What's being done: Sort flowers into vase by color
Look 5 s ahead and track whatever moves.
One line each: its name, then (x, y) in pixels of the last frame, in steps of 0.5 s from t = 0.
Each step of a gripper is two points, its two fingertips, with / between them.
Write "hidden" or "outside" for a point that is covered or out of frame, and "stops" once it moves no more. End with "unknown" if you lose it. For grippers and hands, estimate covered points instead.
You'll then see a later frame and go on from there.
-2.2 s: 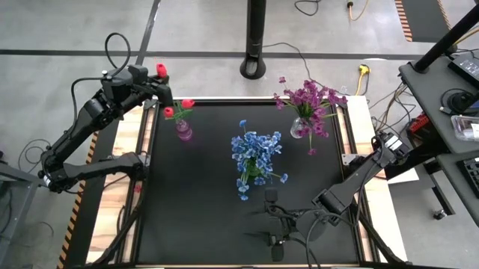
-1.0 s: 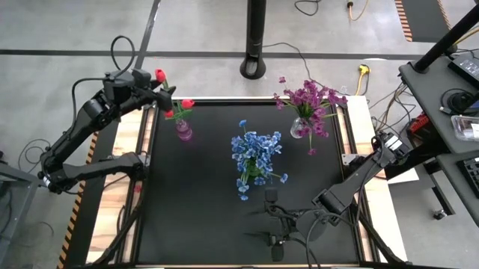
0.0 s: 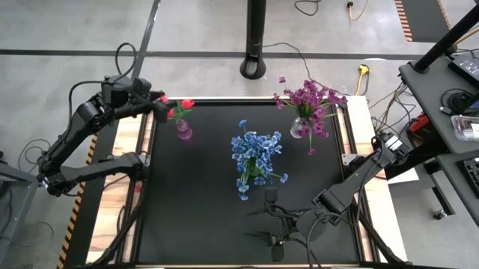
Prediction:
left gripper: (177, 103)/(173, 100) (174, 92)/(162, 82) (173, 100)/(161, 102) (172, 107)/(159, 121) (175, 125)/(162, 150) (189, 182)/(178, 211) (193, 217)/(173, 234) (193, 203)/(189, 217) (186, 203)/(185, 205) (177, 186)/(176, 188) (181, 182)/(180, 184)
right gripper: (248, 213)/(243, 234) (248, 213)/(243, 234) (262, 204)/(261, 224) (277, 196)/(278, 215) (290, 191)/(294, 208) (302, 198)/(304, 215) (308, 204)/(317, 220) (302, 191)/(311, 208) (296, 182)/(307, 198) (308, 170)/(315, 185) (307, 163)/(308, 176)

